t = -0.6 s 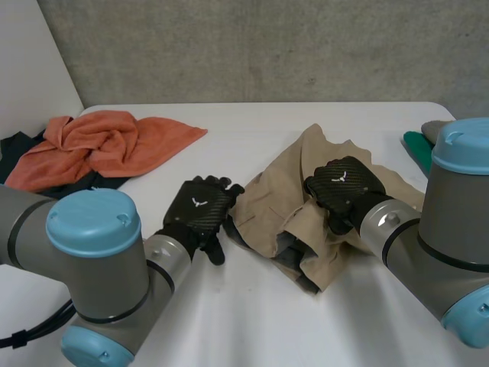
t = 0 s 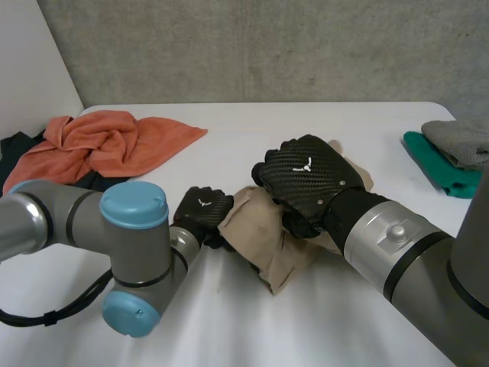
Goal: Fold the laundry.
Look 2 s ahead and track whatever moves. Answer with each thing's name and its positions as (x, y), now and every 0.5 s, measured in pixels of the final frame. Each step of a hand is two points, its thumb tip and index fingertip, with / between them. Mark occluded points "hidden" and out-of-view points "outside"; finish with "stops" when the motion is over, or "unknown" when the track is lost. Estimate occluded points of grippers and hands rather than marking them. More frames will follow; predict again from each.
tan shorts: (294, 214) (270, 218) (246, 221) (236, 231) (230, 242)
left robot hand: (229, 246)/(235, 204) (242, 218)/(271, 142) (254, 191)/(308, 80) (237, 200)/(287, 99) (213, 218)/(253, 139)
right robot hand: (284, 214)/(262, 187) (335, 212)/(313, 165) (385, 209)/(363, 142) (355, 208)/(338, 158) (305, 207)/(292, 184)

